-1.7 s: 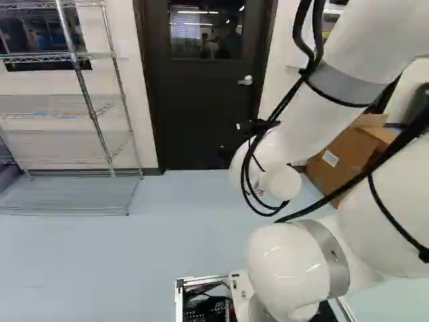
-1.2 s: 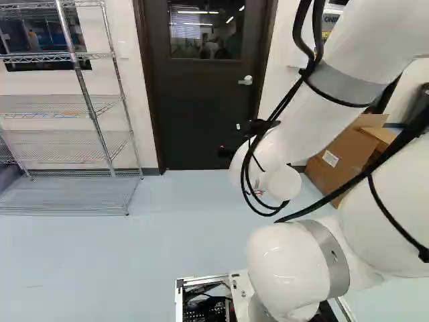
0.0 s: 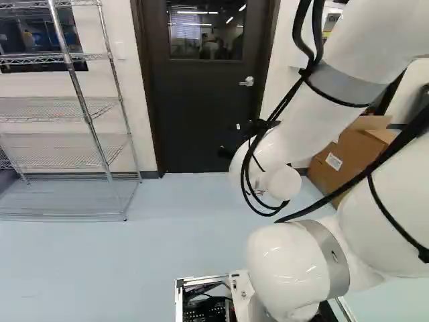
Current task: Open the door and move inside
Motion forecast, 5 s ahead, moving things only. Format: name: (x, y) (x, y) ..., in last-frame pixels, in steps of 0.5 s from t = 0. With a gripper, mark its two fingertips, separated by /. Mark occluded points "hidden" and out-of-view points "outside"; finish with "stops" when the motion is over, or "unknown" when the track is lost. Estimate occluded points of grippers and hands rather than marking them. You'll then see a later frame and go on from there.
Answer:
dark door with window: (204, 82) (196, 85) (189, 88) (182, 91) (171, 96) (160, 100) (153, 104) (152, 106) stops

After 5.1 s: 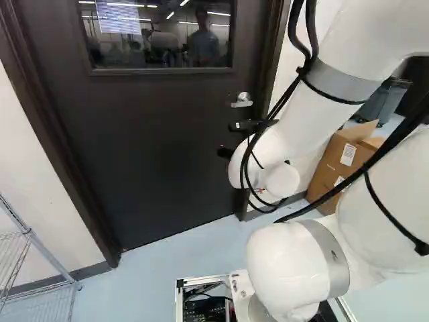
robot's right gripper: (222, 145)/(251, 144) (222, 141)/(250, 140) (221, 132)/(250, 131) (221, 123)/(251, 122) (221, 113)/(250, 112) (220, 102)/(249, 102) (216, 94)/(245, 92) (214, 88)/(243, 86) stops

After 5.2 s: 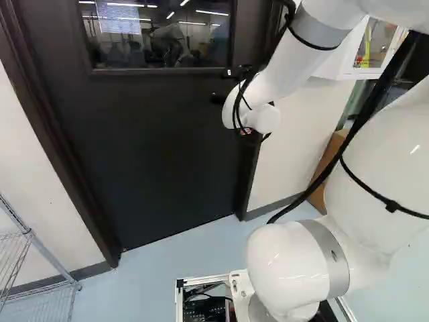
robot's right gripper: (214, 93)/(241, 90) (213, 100)/(239, 97) (213, 107)/(238, 105) (212, 114)/(237, 112) (212, 124)/(238, 121) (212, 128)/(237, 125) (213, 125)/(238, 122) (215, 122)/(239, 120) (216, 118)/(240, 116) (213, 115)/(236, 111) (211, 113)/(232, 108)

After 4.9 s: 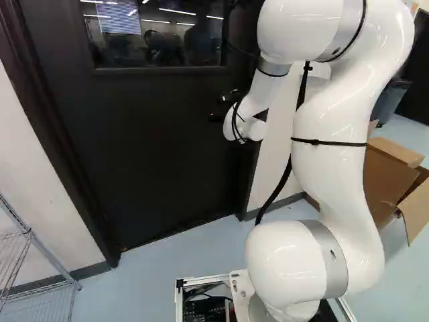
dark door with window: (149, 107) (147, 106) (144, 106) (143, 105) (143, 105) (143, 105) (143, 105) (138, 103) stops
robot's right gripper: (211, 113)/(233, 109) (209, 111)/(229, 106) (205, 109)/(225, 103) (204, 109)/(224, 103) (200, 111)/(220, 105) (193, 114)/(213, 106) (188, 113)/(208, 105) (185, 110)/(204, 102) (182, 108)/(200, 100) (180, 109)/(199, 101) (183, 110)/(203, 104)

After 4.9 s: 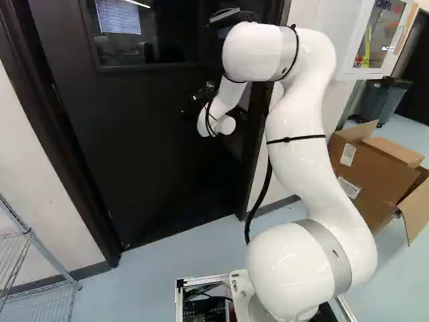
robot's right gripper: (182, 110)/(202, 103) (186, 112)/(207, 106) (190, 114)/(212, 110) (195, 117)/(219, 114) (207, 120)/(232, 120) (214, 124)/(240, 124) (218, 128)/(245, 129) (220, 131)/(248, 132) stops

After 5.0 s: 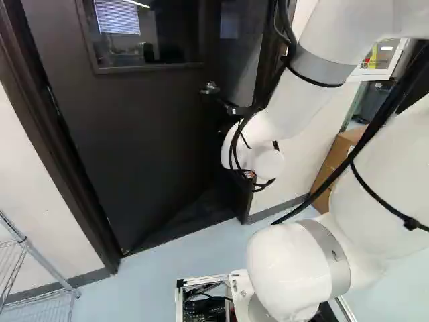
dark door with window: (135, 105) (137, 108) (128, 113) (118, 119) (109, 124) (114, 127) (118, 130) stops
robot's right gripper: (220, 131)/(248, 132) (220, 131)/(248, 132) (220, 131)/(248, 132) (220, 131)/(248, 132) (220, 131)/(248, 132) (220, 131)/(248, 132) (220, 131)/(248, 132) (219, 131)/(247, 132) (216, 130)/(244, 130) (210, 128)/(237, 128) (204, 126)/(230, 127)

